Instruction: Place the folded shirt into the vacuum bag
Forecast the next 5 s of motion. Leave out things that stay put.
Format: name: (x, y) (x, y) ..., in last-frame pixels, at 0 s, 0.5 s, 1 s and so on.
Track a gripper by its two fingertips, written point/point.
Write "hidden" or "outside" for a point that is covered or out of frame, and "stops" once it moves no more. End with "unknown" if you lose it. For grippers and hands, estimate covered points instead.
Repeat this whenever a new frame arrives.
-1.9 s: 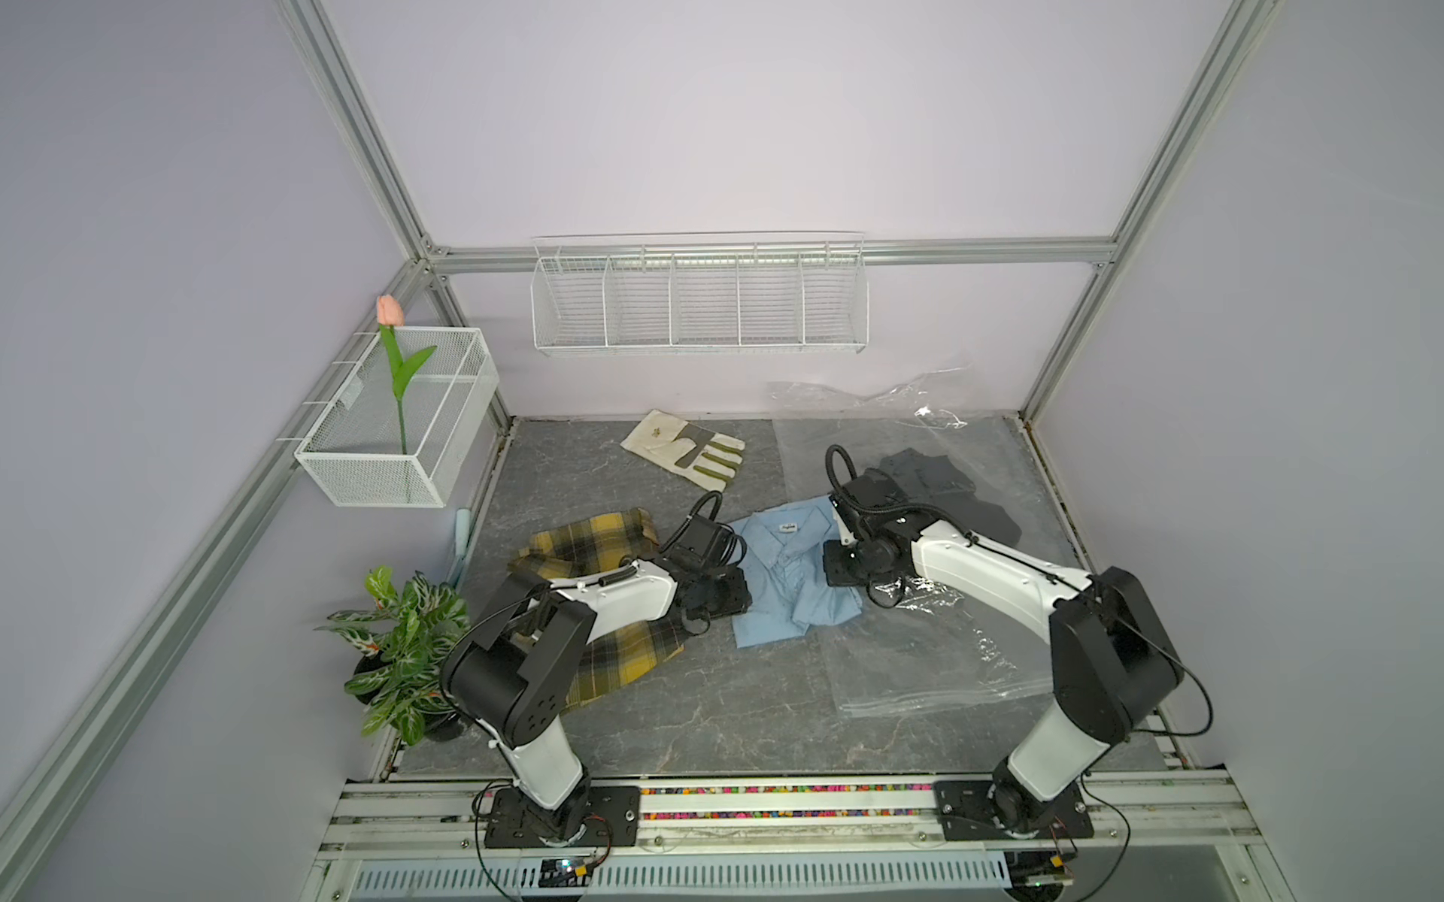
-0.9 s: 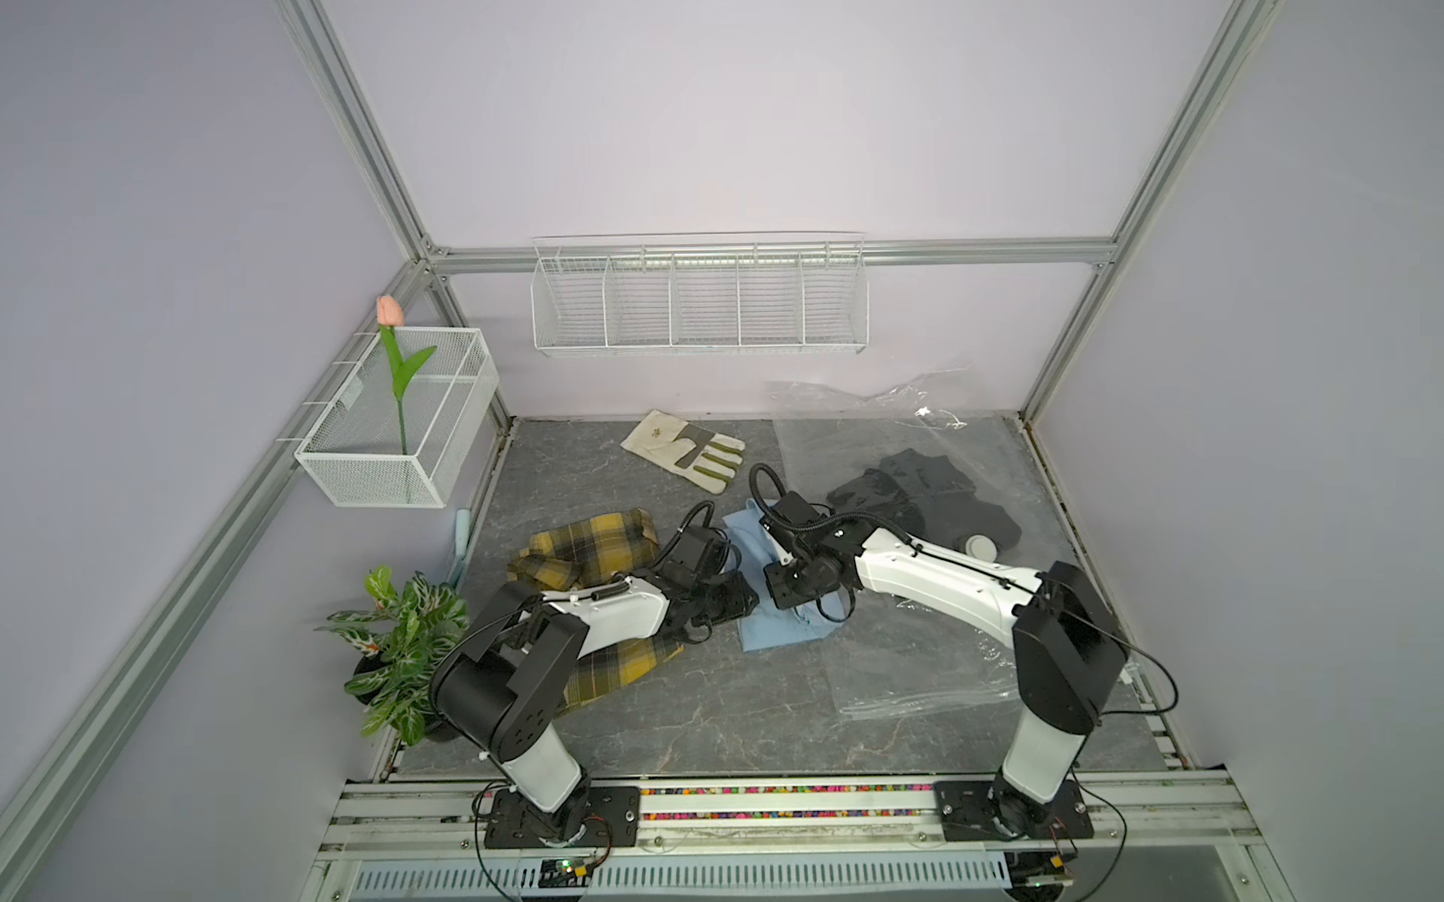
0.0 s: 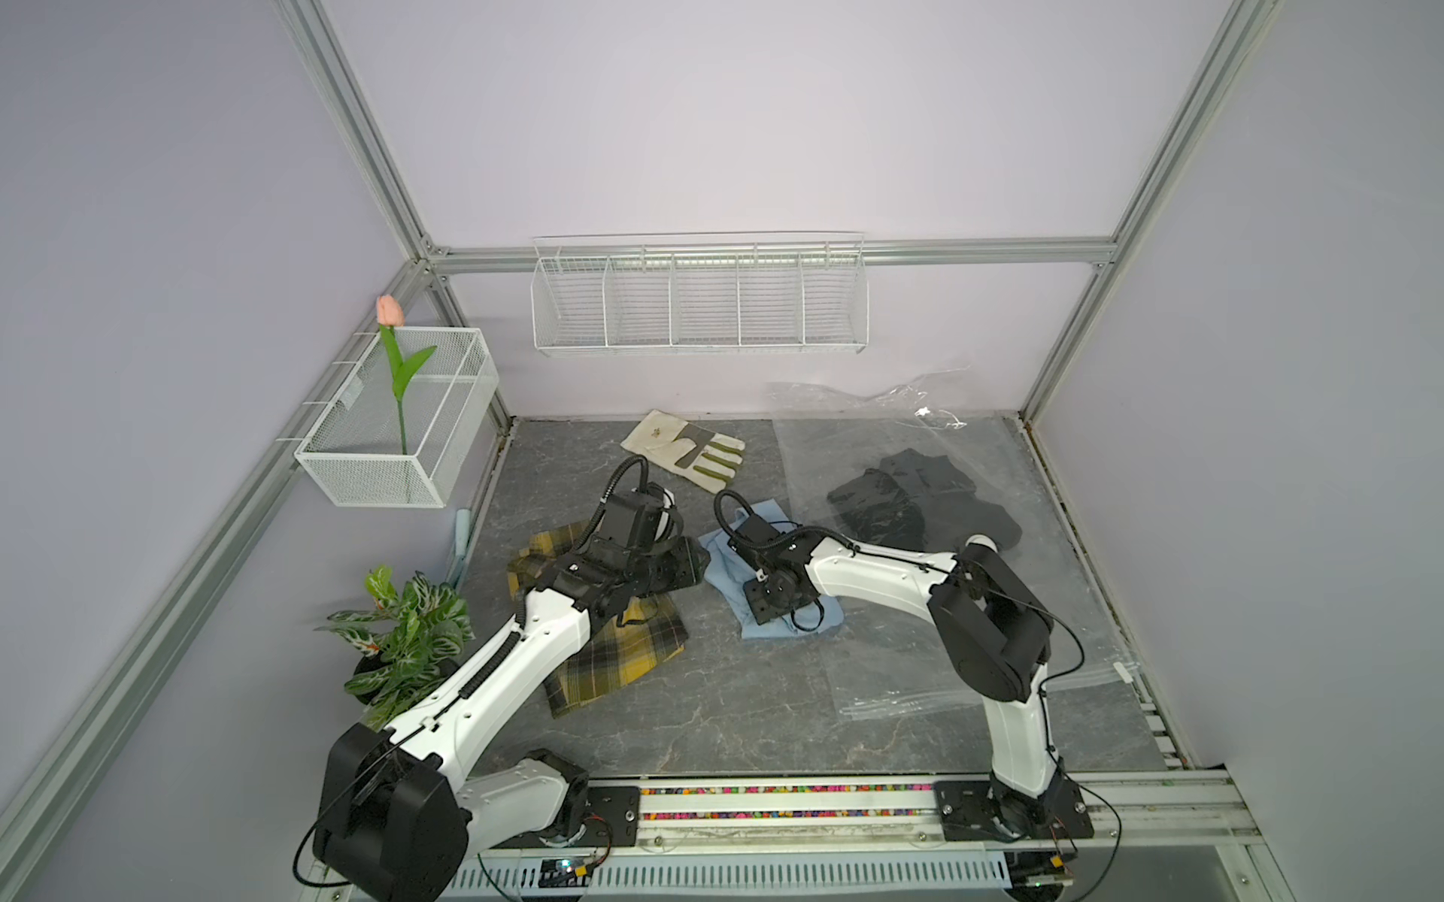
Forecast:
light blue folded shirt: (772, 573) (842, 549) (913, 526) (866, 555) (811, 559) (917, 532) (940, 540) (951, 555) (966, 572) (961, 594) (926, 626)
clear plastic vacuum bag: (930, 550) (930, 550) (930, 550) (925, 548) (921, 548) (921, 548) (921, 548) (922, 547) (924, 545) (922, 538) (914, 525)
robot's left gripper: (690, 562)/(708, 557) (685, 564)/(704, 560) (769, 587)/(789, 589) (804, 599)/(825, 604) (806, 616)/(830, 633) (892, 679)/(915, 716) (888, 683)/(906, 717) (889, 680)/(898, 696) (887, 666)/(895, 678) (876, 585)/(876, 586) (880, 537)/(881, 537)
robot's right gripper: (758, 610)/(782, 600) (777, 565)/(783, 563) (917, 531)/(923, 532) (847, 574)/(852, 574) (791, 581)/(795, 581) (913, 542)/(917, 544) (936, 550)/(941, 553) (947, 545)/(952, 547) (970, 567)/(975, 569) (976, 607)/(982, 608) (900, 644)/(906, 642)

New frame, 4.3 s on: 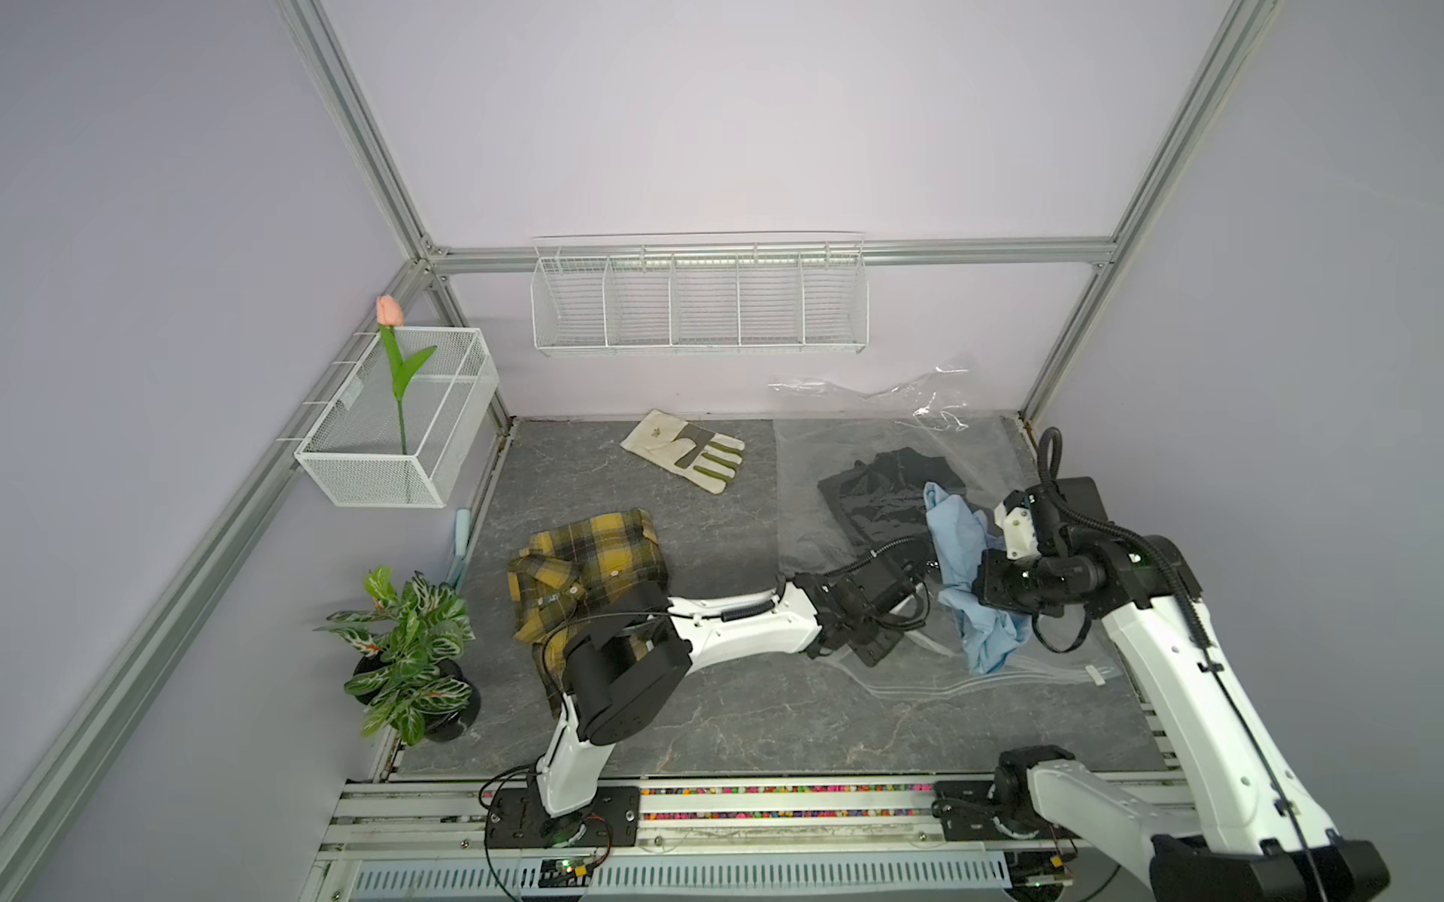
light blue folded shirt: (975, 582) (940, 614) (905, 645) (905, 628) (914, 599) (900, 591) (874, 557) (856, 553) (837, 533) (825, 519) (818, 518)
clear plastic vacuum bag: (925, 543) (917, 530) (909, 517) (894, 515) (879, 516) (854, 515) (834, 511) (832, 510) (829, 508) stops
dark grey garment: (909, 510) (908, 510) (907, 510) (895, 506) (881, 502) (858, 497) (835, 491) (828, 489) (823, 488) stops
robot's left gripper: (880, 630)/(881, 630) (880, 554)/(880, 554) (878, 514)/(879, 514) (885, 510)/(886, 510) (890, 525)/(891, 525) (890, 508)/(890, 508) (892, 502)/(892, 502) (869, 495)/(870, 495) (872, 482)/(872, 483) (873, 491)/(874, 491) (869, 496)/(869, 497)
robot's right gripper: (977, 588)/(983, 589) (925, 623)/(930, 621) (896, 672)/(901, 670) (909, 663)/(915, 663) (919, 597)/(926, 597) (893, 596)/(899, 594) (859, 540)/(864, 537) (837, 570)/(841, 566) (825, 535)/(829, 530) (825, 548)/(829, 544) (813, 506)/(817, 503)

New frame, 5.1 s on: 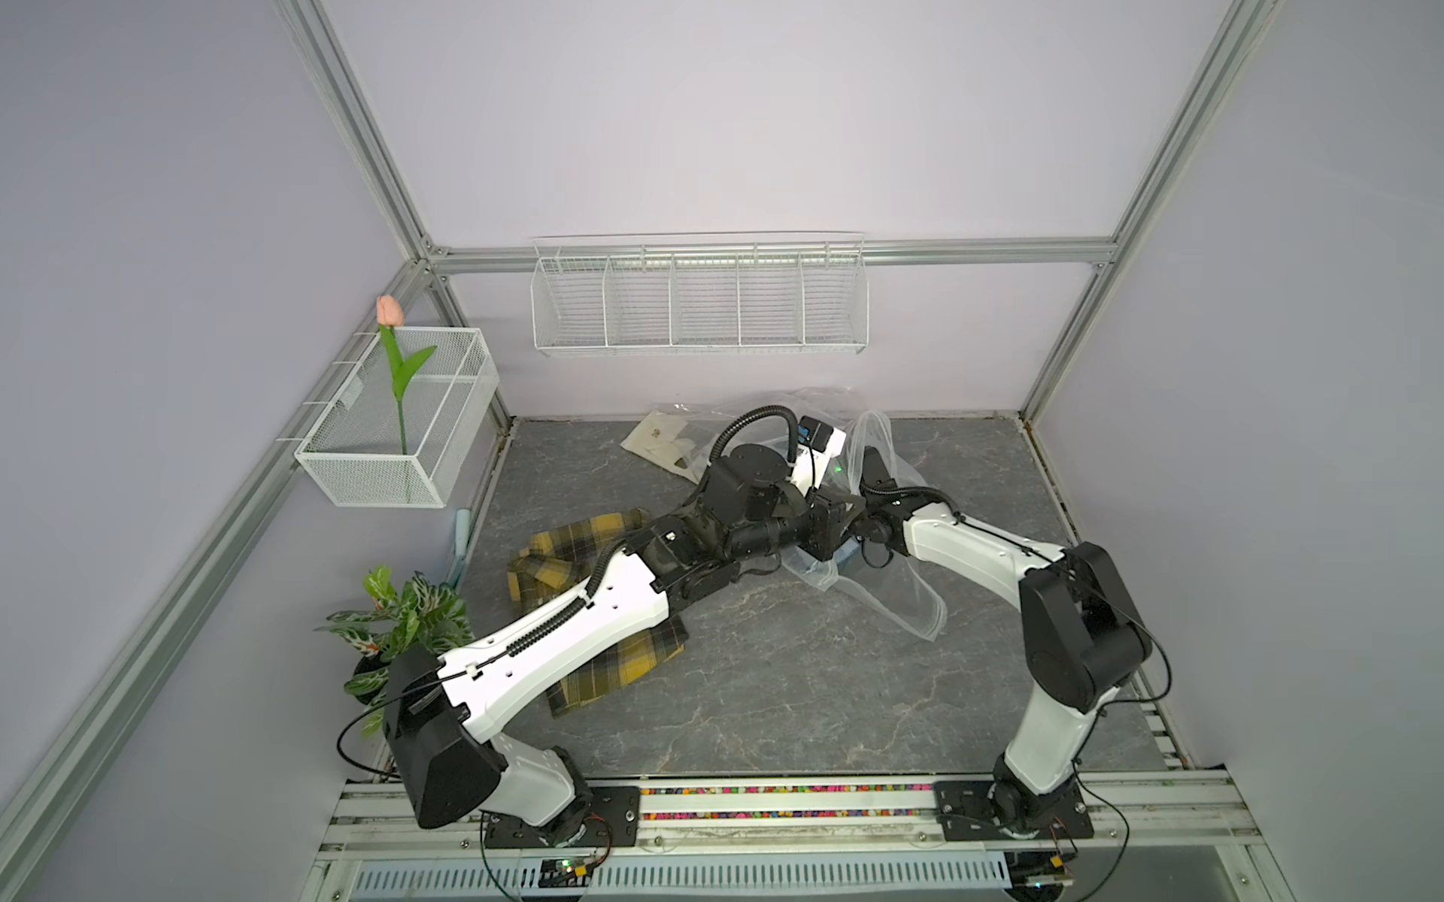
light blue folded shirt: (817, 519) (839, 512) (826, 505) (836, 508) (845, 509) (848, 504) (841, 501) (825, 505) (821, 507) (819, 509) (831, 506)
clear plastic vacuum bag: (821, 505) (839, 510) (842, 521) (852, 522) (859, 524) (854, 525) (847, 525) (843, 537) (855, 556) (858, 564) (868, 554)
dark grey garment: (815, 483) (830, 480) (830, 478) (839, 478) (847, 478) (848, 478) (846, 475) (843, 474) (841, 474) (839, 474) (857, 471)
robot's left gripper: (863, 504)/(864, 504) (855, 519)/(856, 520) (866, 562)/(866, 562) (836, 567)/(837, 567) (862, 573)/(863, 574) (860, 566)/(860, 566) (838, 548)/(838, 548) (861, 589)/(862, 589) (796, 674)/(814, 685) (736, 556)/(765, 557) (760, 540)/(786, 538)
robot's right gripper: (807, 521)/(819, 511) (837, 542)/(877, 532) (838, 538)/(869, 550) (898, 528)/(902, 531) (865, 548)/(887, 563) (806, 548)/(817, 557) (834, 565)/(853, 577) (897, 558)/(924, 569) (894, 510)/(933, 520) (841, 495)/(878, 502) (853, 523)/(887, 536)

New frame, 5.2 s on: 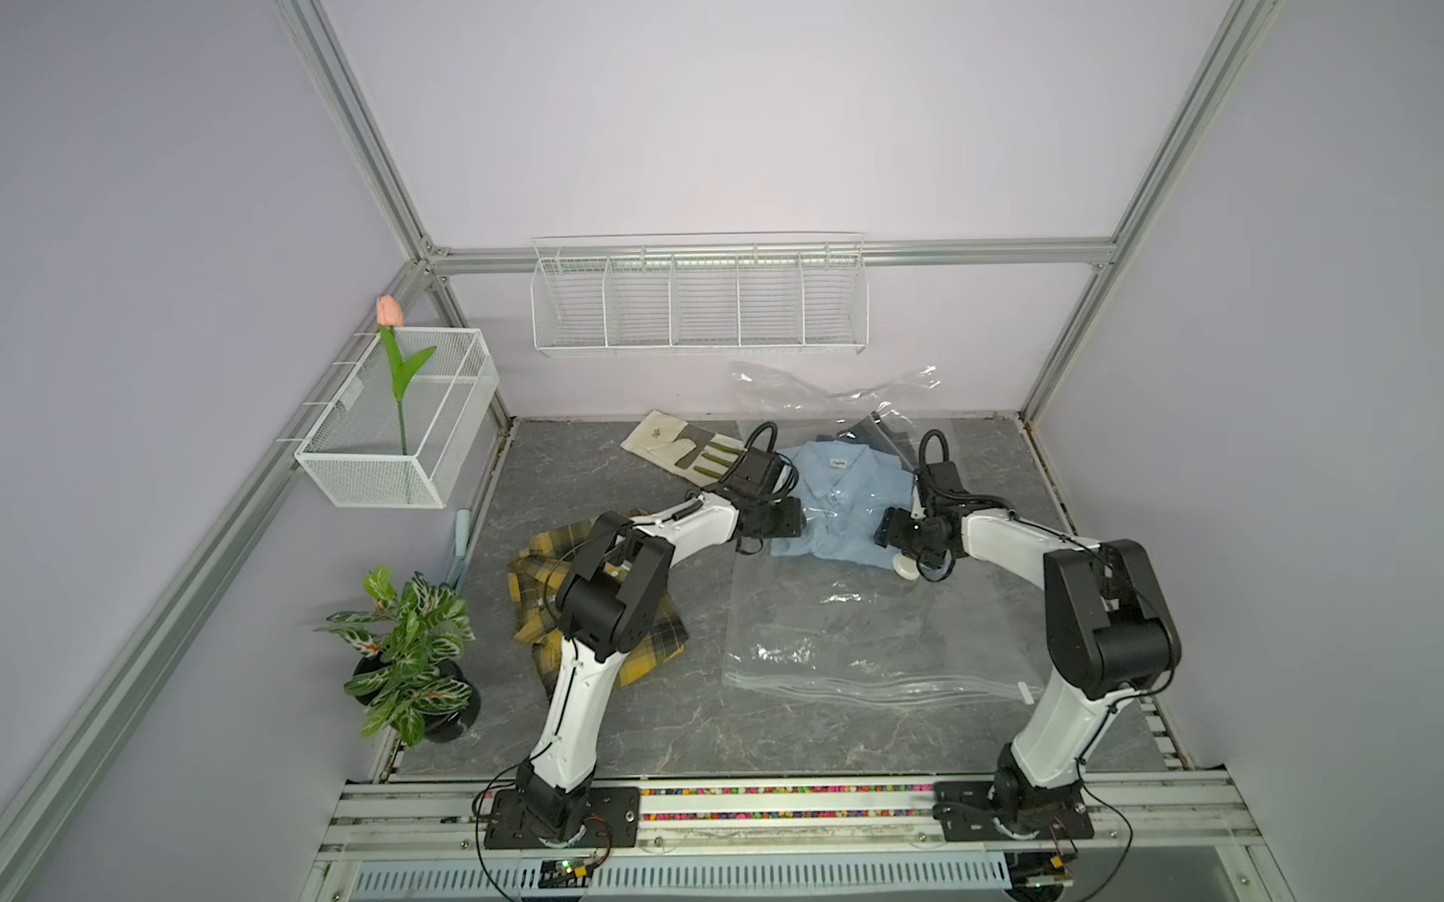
light blue folded shirt: (839, 503) (875, 505) (878, 504) (883, 503) (887, 501) stops
yellow plaid shirt: (598, 602) (598, 602) (619, 603) (653, 603) (688, 604) stops
clear plastic vacuum bag: (875, 548) (899, 550) (906, 550) (912, 550) stops
dark grey garment: (869, 469) (906, 474) (911, 473) (918, 472) stops
robot's left gripper: (784, 525)/(808, 524) (793, 531)/(818, 532) (655, 564)/(691, 560) (633, 570)/(663, 560) (761, 599)/(789, 602) (678, 618)/(708, 611) (621, 666)/(648, 649) (620, 625)/(647, 610) (637, 614)/(662, 601) (663, 611)/(683, 598) (602, 566)/(629, 551)
robot's right gripper: (875, 535)/(909, 550) (856, 531)/(892, 540) (865, 531)/(902, 540) (845, 530)/(884, 534) (838, 542)/(875, 545) (758, 551)/(791, 548) (742, 564)/(779, 559) (742, 586)/(775, 582) (743, 554)/(749, 553) (687, 584)/(692, 582) (665, 608)/(705, 592)

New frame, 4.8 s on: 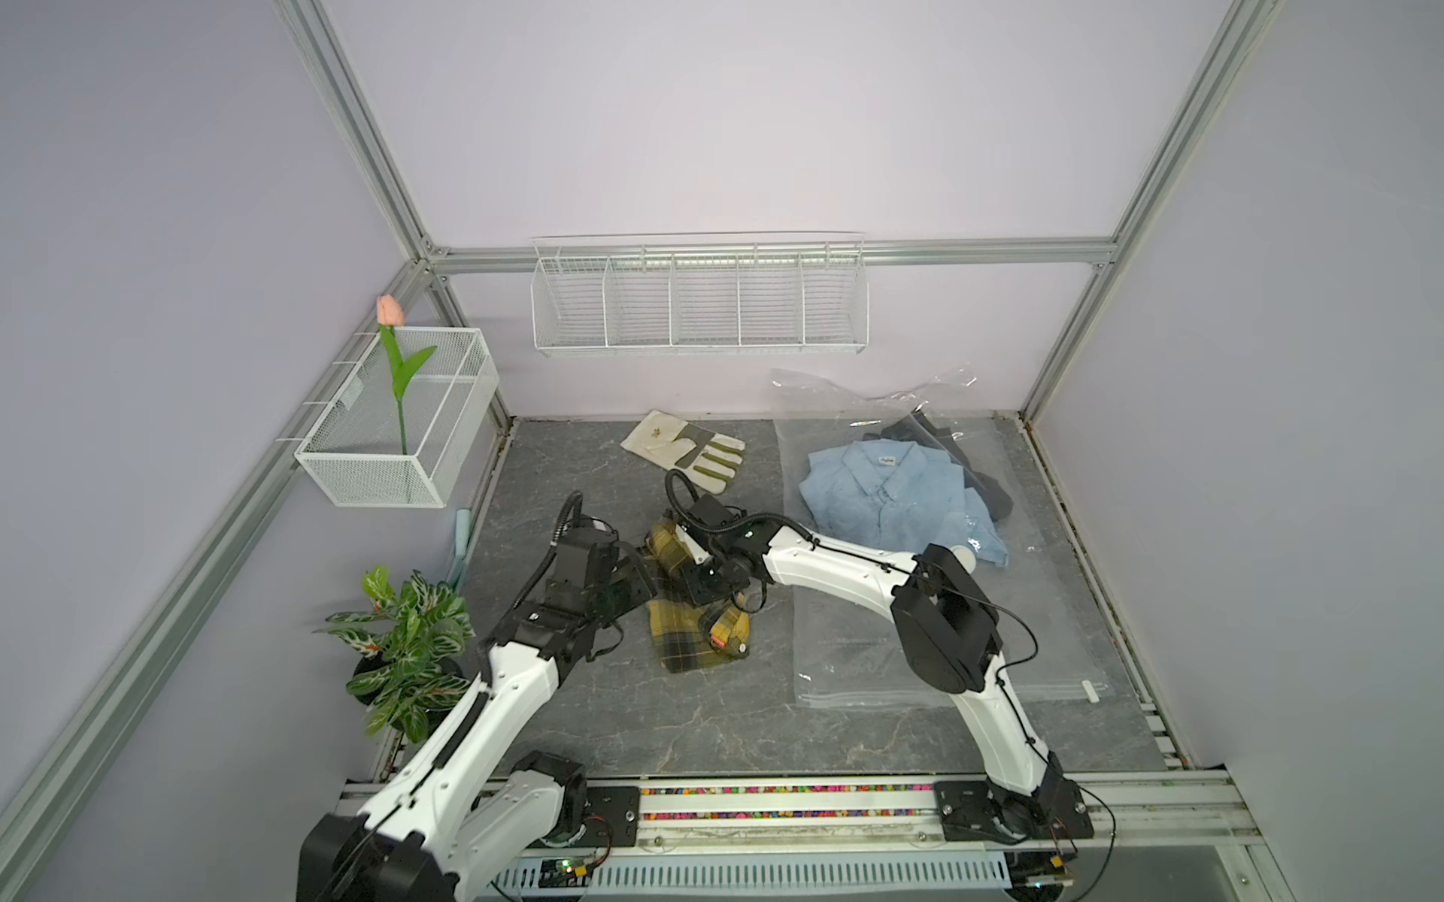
yellow plaid shirt: (695, 595) (693, 600) (695, 595) (805, 539) (916, 544) (934, 567) (890, 565) (870, 558) (905, 569) (937, 591) (950, 605)
clear plastic vacuum bag: (921, 550) (921, 550) (921, 550) (921, 550) (921, 550) (921, 549) (906, 540) (892, 533) stops
robot's left gripper: (629, 582)/(653, 568) (588, 558)/(616, 544) (578, 541)/(608, 528) (658, 536)/(689, 531) (738, 570)/(768, 568) (801, 539)/(820, 537) (762, 552)/(769, 551) (773, 531)/(795, 536) (816, 647)/(840, 678) (806, 639)/(824, 673) (817, 629)/(826, 649)
robot's right gripper: (682, 595)/(701, 589) (656, 629)/(699, 603) (685, 604)/(695, 599) (796, 534)/(804, 535) (932, 542)/(941, 545) (933, 571)/(942, 574) (894, 573)/(902, 575) (850, 556)/(858, 556) (917, 568)/(924, 571) (927, 588)/(935, 591) (938, 600)/(947, 603)

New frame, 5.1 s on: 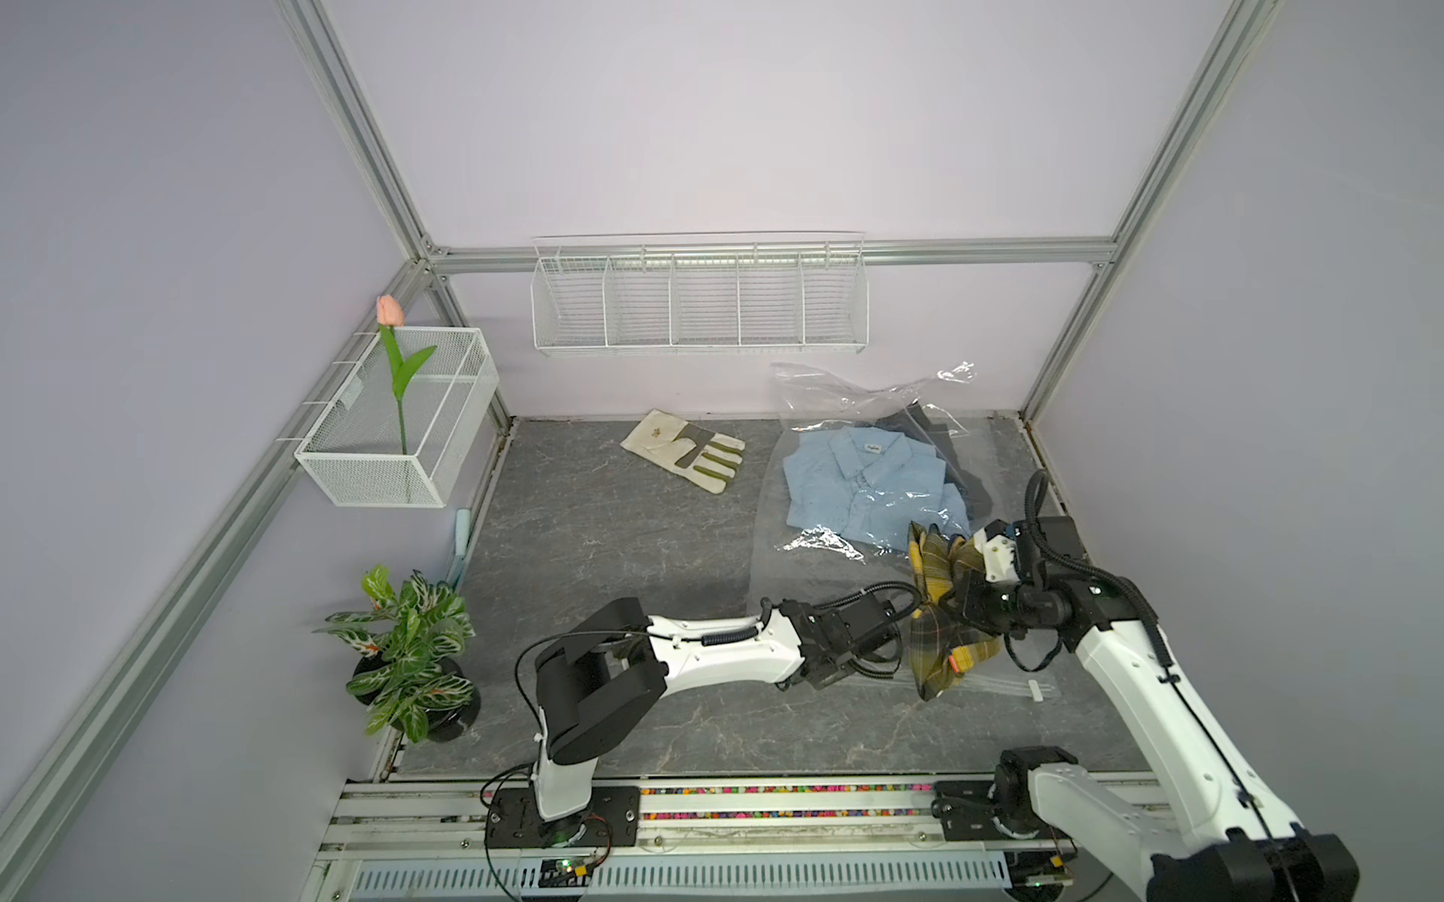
yellow plaid shirt: (952, 607) (959, 611) (948, 611) (883, 646) (883, 650) (895, 645) (907, 631) (896, 617) (889, 610) stops
robot's left gripper: (818, 629)/(827, 647) (821, 637)/(832, 656) (821, 612)/(821, 613) (833, 530)/(833, 530) (850, 519)/(851, 519) (856, 548)/(857, 548) (838, 538)/(839, 539) (878, 538)/(879, 538) (870, 543)/(870, 543) stops
robot's right gripper: (942, 603)/(950, 606) (949, 607)/(958, 610) (938, 607)/(946, 611) (862, 657)/(867, 654) (885, 651)/(893, 651) (892, 637)/(899, 639) (907, 629)/(914, 631) (890, 624)/(898, 626) (877, 585)/(884, 585) (867, 576)/(875, 576) (880, 597)/(913, 605)

